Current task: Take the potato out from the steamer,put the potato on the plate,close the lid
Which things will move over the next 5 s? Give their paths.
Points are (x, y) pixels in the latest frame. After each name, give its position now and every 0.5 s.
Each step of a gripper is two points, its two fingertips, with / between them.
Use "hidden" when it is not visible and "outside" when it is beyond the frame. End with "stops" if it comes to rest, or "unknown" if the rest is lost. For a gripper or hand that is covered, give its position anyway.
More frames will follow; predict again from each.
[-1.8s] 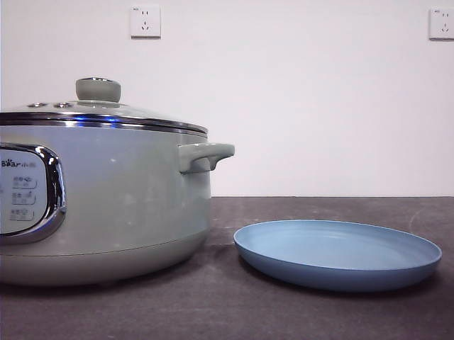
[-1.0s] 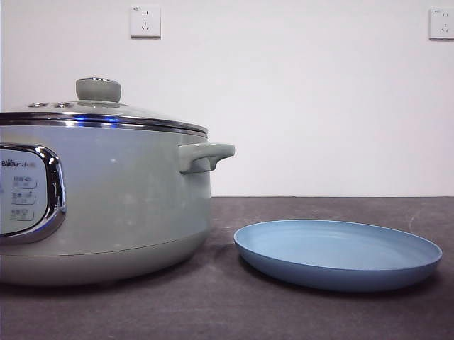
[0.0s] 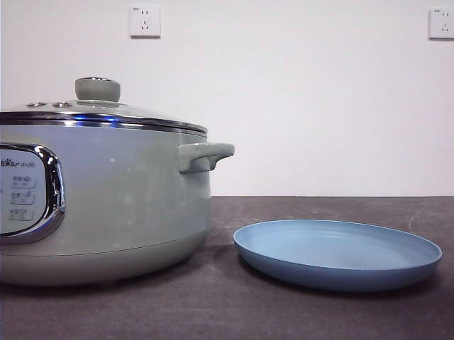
glass steamer lid: (99, 111) (99, 111) (99, 111) (99, 111) (99, 111) (99, 111) (99, 111) (99, 111) (99, 111) (99, 110) (95, 99)
left gripper: outside outside outside outside outside outside (70, 32)/(118, 7) (77, 61)/(127, 46) (81, 90)/(128, 85) (85, 99)/(120, 99) (80, 84)/(116, 84)

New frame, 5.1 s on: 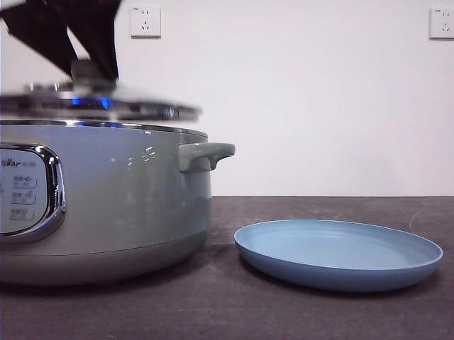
glass steamer lid: (94, 96) (71, 1) hidden hidden hidden hidden hidden hidden hidden hidden hidden
right gripper: outside outside outside outside outside outside (53, 101)/(130, 123) (63, 172)/(134, 184) (84, 127)/(138, 127) outside outside

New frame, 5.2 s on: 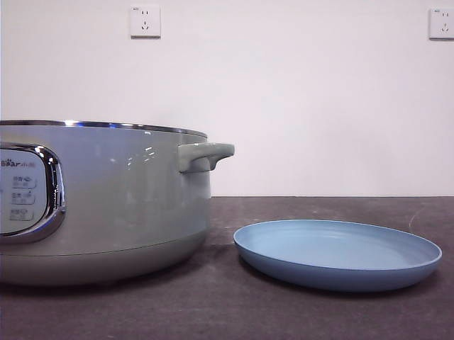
glass steamer lid: hidden hidden hidden hidden hidden (105, 20) (98, 84) (97, 105) (101, 112) stops
orange-brown potato: hidden (382, 16) (345, 189) (341, 235) stops
left gripper: outside outside outside outside outside outside (86, 64)/(122, 67) (85, 90)/(120, 92) (86, 98)/(125, 98) (79, 89)/(128, 85) outside
right gripper: outside (338, 14)/(404, 4) (308, 187)/(360, 177) (305, 233)/(354, 223) outside outside outside outside outside outside outside

